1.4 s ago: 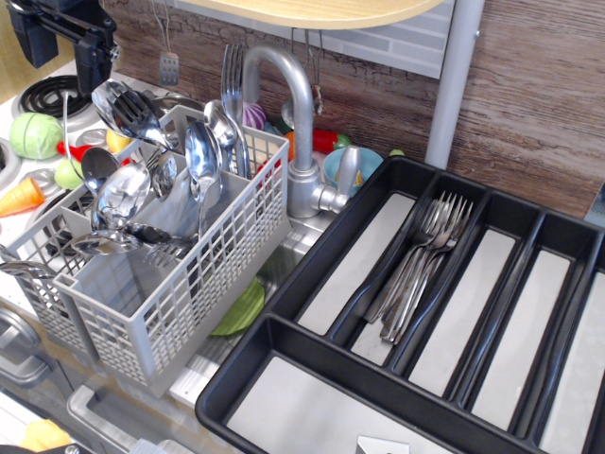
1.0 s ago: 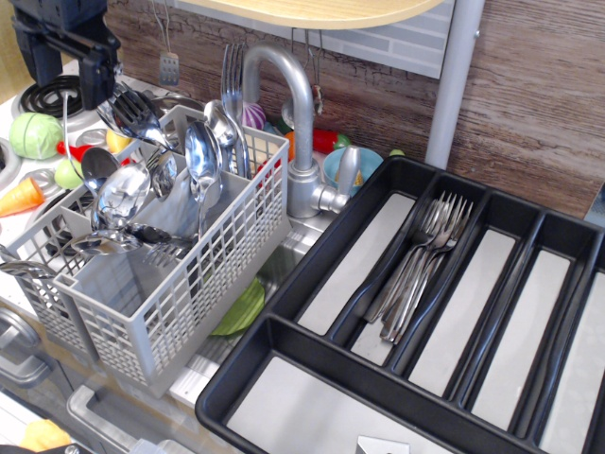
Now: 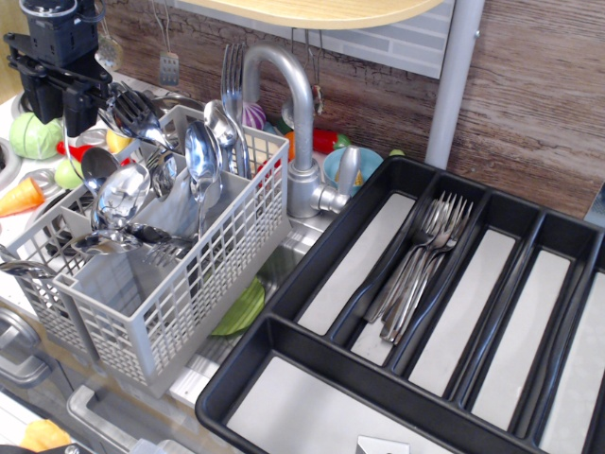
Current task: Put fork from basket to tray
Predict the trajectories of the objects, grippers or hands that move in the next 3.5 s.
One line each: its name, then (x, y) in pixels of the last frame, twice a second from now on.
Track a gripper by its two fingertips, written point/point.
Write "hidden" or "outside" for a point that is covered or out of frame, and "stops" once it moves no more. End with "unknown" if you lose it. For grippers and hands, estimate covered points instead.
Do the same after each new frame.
silver fork: (82, 179) (85, 176) (91, 118) (98, 46) (144, 27) (249, 88) (301, 158) (344, 216)
black robot gripper: (50, 122)/(76, 135) (54, 104)/(65, 109) outside outside outside outside (309, 76)/(318, 80) (339, 105)/(347, 110)

